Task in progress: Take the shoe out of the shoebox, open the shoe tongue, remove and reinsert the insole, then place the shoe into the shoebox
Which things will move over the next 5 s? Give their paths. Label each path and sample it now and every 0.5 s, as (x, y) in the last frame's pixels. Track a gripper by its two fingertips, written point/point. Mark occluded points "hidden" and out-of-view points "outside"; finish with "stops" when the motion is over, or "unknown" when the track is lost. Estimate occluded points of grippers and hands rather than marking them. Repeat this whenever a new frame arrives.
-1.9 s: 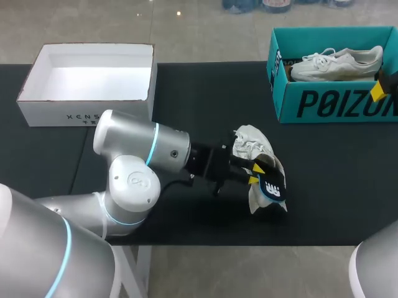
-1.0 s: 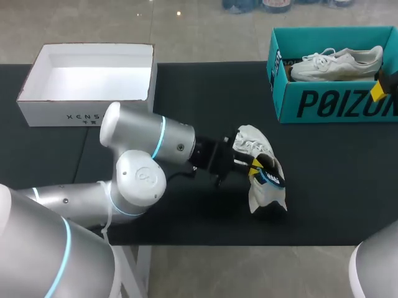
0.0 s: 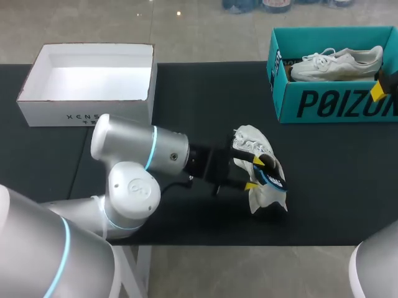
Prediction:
robot's left gripper: (263, 167)/(257, 184) (269, 167)/(266, 178) (266, 174)/(265, 175) (261, 170)/(261, 172) (265, 160)/(258, 179) (264, 173)/(261, 182) (266, 172)/(266, 173) (260, 169)/(259, 171) (265, 162)/(261, 173) (263, 171)/(261, 177) (260, 170)/(259, 171)

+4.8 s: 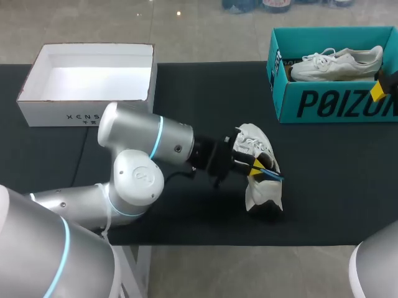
robot's left gripper: (263, 170)/(263, 171) (258, 169)/(258, 169) (264, 156)/(257, 173) (258, 147)/(244, 172) (258, 168)/(255, 172) (253, 170)/(253, 170) (258, 180)/(258, 180) (261, 179)/(261, 179) (269, 188)/(269, 188) (268, 184)/(268, 184) (266, 175)/(266, 175)

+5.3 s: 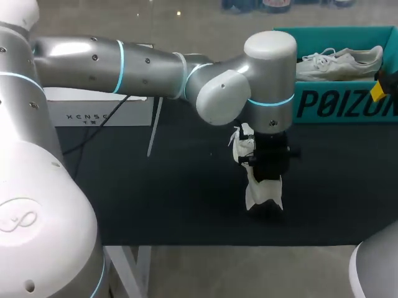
robot's left gripper: (269, 186)/(269, 186) (268, 180)/(268, 180) (261, 165)/(261, 165) (269, 163)/(266, 163) (278, 154)/(251, 157) (271, 132)/(249, 135) (258, 141)/(257, 141) (259, 155)/(259, 155) (249, 155)/(249, 155) (256, 151)/(240, 162) (260, 149)/(235, 165)

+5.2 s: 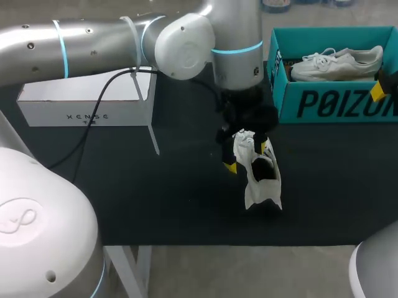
white sneaker with black heel: (259, 168) (259, 168) (259, 168) (259, 168) (259, 168) (259, 168) (259, 168) (261, 165) (262, 159) (248, 148) (211, 135)
robot's left gripper: (257, 155)/(235, 171) (255, 169)/(247, 189) (253, 174)/(256, 200) (262, 173)/(265, 201) (261, 176)/(265, 203) (268, 177)/(271, 203) (267, 177)/(272, 204) (269, 187)/(270, 195) (270, 189)/(271, 192) (244, 172)/(243, 175) (189, 157)/(187, 159)

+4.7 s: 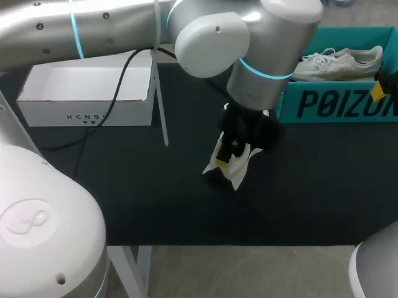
white sneaker with black heel: (238, 142) (193, 130) (163, 117) (139, 104) (122, 92) (105, 79) (88, 71) (80, 70) (82, 73) (85, 80) (87, 88)
robot's left gripper: (224, 163)/(223, 166) (163, 147)/(161, 149) (108, 124)/(105, 126) (101, 119)/(98, 121) (100, 115)/(97, 117) (65, 77)/(61, 78) (30, 60)/(27, 61) (23, 56)/(19, 56) (32, 61)/(29, 61) (38, 70)/(35, 69) (40, 79)/(37, 79)

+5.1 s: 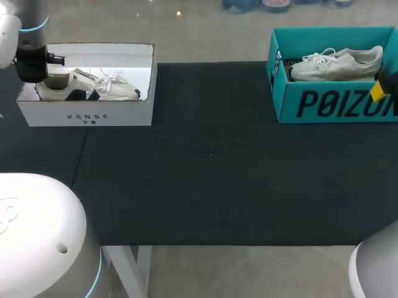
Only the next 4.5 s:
robot's left gripper: (40, 81)/(37, 81) (40, 86)/(37, 86) (41, 93)/(38, 93) (45, 91)/(31, 90) (60, 67)/(31, 73) (91, 76)/(59, 81) (101, 76)/(68, 79) stops
robot's right gripper: (373, 98)/outside (373, 98)/outside (373, 98)/outside (373, 98)/outside (373, 98)/outside (373, 98)/outside (373, 98)/outside (373, 96)/outside (352, 84)/(387, 81) (363, 65)/(392, 64)

